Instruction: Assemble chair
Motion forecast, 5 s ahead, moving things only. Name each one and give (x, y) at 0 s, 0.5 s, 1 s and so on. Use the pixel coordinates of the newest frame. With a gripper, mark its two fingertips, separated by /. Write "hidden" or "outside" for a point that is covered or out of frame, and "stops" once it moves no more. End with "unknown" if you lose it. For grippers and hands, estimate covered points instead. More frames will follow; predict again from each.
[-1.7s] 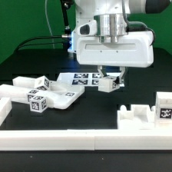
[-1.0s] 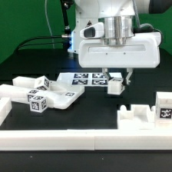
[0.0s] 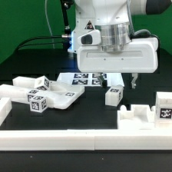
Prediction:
white chair leg: (114, 95) (114, 95) (114, 95) hidden hidden (113, 91) (112, 83) (117, 77) (123, 81) (123, 84) (125, 89)
gripper: (108, 87)/(128, 88) (99, 85)/(124, 85) (97, 84)/(122, 83) (96, 91)/(119, 97) (101, 93)/(119, 97) (106, 88)/(116, 89) (104, 81)/(115, 81) (105, 69)/(119, 68) (116, 71)/(131, 70) (115, 71)/(131, 70) (119, 77)/(135, 77)

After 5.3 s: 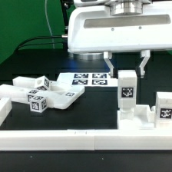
white chair leg: (127, 92) (128, 102) (129, 106) (129, 109) (129, 109) (129, 109) (129, 109) (128, 110) (129, 111) (130, 111) (130, 111)
gripper: (119, 78)/(135, 78) (120, 88)/(135, 88) (121, 93)/(136, 93) (117, 96)/(141, 96) (106, 92)/(141, 91) (112, 96)/(147, 97) (123, 96)/(140, 97) (127, 96)/(140, 100) (128, 96)/(136, 103) (118, 95)/(149, 101) (111, 100)/(147, 100)

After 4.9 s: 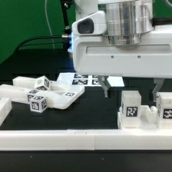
gripper: (112, 98)/(148, 100) (120, 101)/(137, 101) (121, 100)/(134, 103) (127, 99)/(131, 104) (119, 99)/(143, 108) (113, 102)/(148, 105) (120, 103)/(139, 105) (123, 102)/(136, 106) (131, 101)/(131, 107) (132, 99)/(134, 108) (126, 98)/(149, 108)

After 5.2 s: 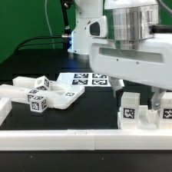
gripper: (121, 99)/(151, 107) (123, 102)/(145, 106) (126, 102)/(138, 106) (132, 102)/(133, 108) (132, 100)/(132, 109) (136, 85)/(141, 97) (132, 84)/(147, 93) (121, 84)/(150, 86) (114, 88)/(147, 87) (104, 92)/(136, 90) (94, 95)/(127, 95)

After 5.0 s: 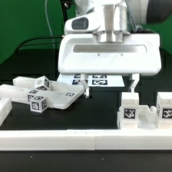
white chair leg: (130, 112) (130, 112) (130, 112) (130, 112) (131, 112) (130, 101) (128, 84) (126, 77) (123, 86) (120, 95) (118, 103)
white chair seat: (144, 122) (144, 122) (144, 122) (144, 122) (144, 121) (143, 108) (141, 86) (140, 74) (136, 77) (133, 79) (131, 86)
white chair leg: (166, 112) (166, 112) (166, 112) (166, 112) (166, 111) (165, 99) (164, 80) (162, 73) (158, 83) (154, 93) (151, 102)
gripper: (94, 95)/(127, 95) (106, 115)/(137, 114) (110, 122)/(141, 121) (118, 123)/(134, 122) (118, 123)/(120, 123) (111, 110)/(113, 110) (111, 76)/(113, 76) (114, 73)/(116, 73) (111, 82)/(113, 82) (111, 78)/(112, 78) (105, 87)/(106, 87)

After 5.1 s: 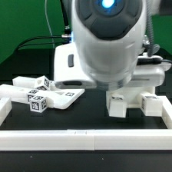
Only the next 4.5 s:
white chair leg: (117, 105) (123, 114) (125, 118) stops
white chair seat: (131, 88) (136, 94) (139, 97) stops
white chair leg: (151, 104) (156, 113) (158, 118) (158, 119) stops
gripper: (107, 88)/(109, 88) (113, 95)/(115, 95) (114, 101)/(118, 101) (102, 103)/(130, 102) (87, 85)/(121, 80) (80, 89)/(115, 87) (57, 77)/(90, 74) (45, 77)/(77, 74) (38, 73)/(68, 72) (33, 79)/(59, 78)

